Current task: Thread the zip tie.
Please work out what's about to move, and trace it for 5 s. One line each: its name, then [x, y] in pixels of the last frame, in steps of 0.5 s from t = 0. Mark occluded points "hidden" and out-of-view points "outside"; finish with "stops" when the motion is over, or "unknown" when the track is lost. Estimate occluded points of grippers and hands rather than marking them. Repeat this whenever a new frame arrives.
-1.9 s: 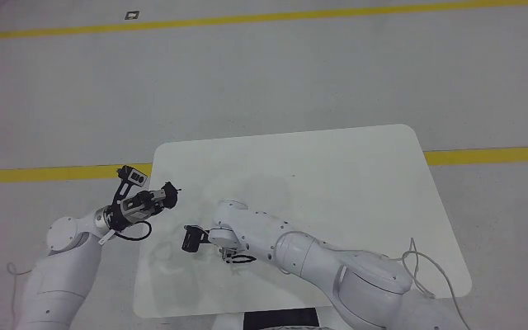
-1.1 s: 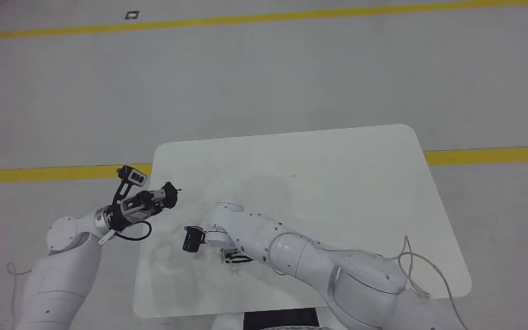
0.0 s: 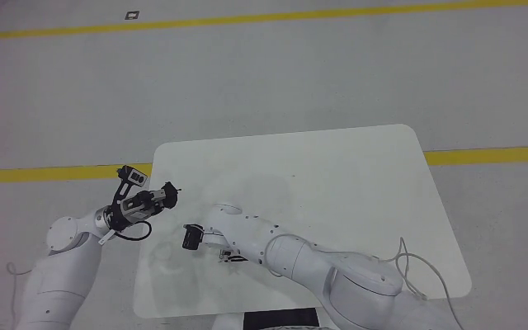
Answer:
black zip tie: [177, 191] [177, 191] [177, 191] [177, 191] [177, 191] [177, 191] [177, 191] [178, 190] [183, 190] [193, 192] [199, 193]
black zip tie: hidden hidden hidden hidden hidden hidden [209, 218] [208, 205] [211, 194] [214, 185] [214, 178]
robot's left gripper: [169, 194] [169, 194] [169, 194] [169, 194] [169, 194] [169, 194] [169, 194] [169, 194] [177, 195] [183, 196] [193, 197]
robot's right gripper: [231, 243] [230, 242] [226, 240] [226, 237] [221, 236] [221, 234] [213, 220] [213, 212] [221, 191] [219, 187] [220, 182]

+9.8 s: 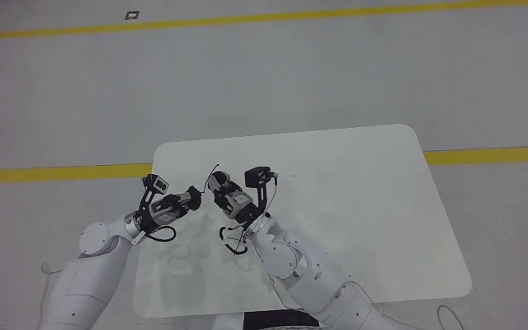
robot's right gripper: [214, 181] [214, 182] [217, 183] [213, 186] [212, 188] [212, 189] [212, 188] [214, 186] [222, 189] [226, 193] [226, 196]

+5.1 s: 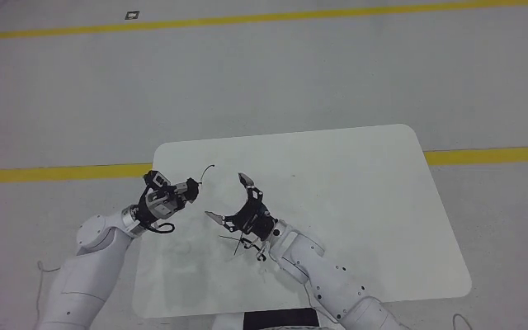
black zip tie: [202, 175] [208, 174] [209, 174] [210, 172] [209, 172] [209, 172] [208, 172] [207, 173] [208, 175] [210, 177] [212, 179]
robot's right gripper: [227, 195] [226, 193] [221, 195] [214, 193] [214, 190] [214, 190] [213, 187] [216, 187] [221, 185] [227, 184] [231, 183]

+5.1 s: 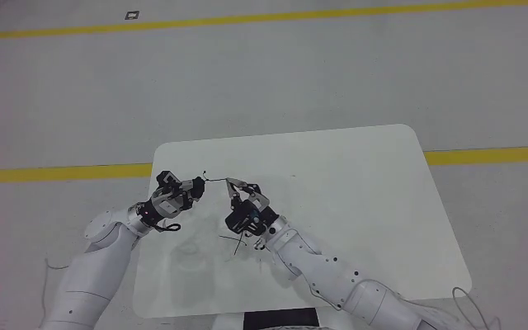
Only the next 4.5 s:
black zip tie: [212, 180] [215, 180] [217, 179] [220, 179] [221, 179] [223, 179] [225, 179] [225, 181] stops
robot's right gripper: [232, 183] [236, 182] [238, 181] [240, 181] [243, 181] [244, 181] [247, 181] [251, 180] [251, 190] [264, 185]

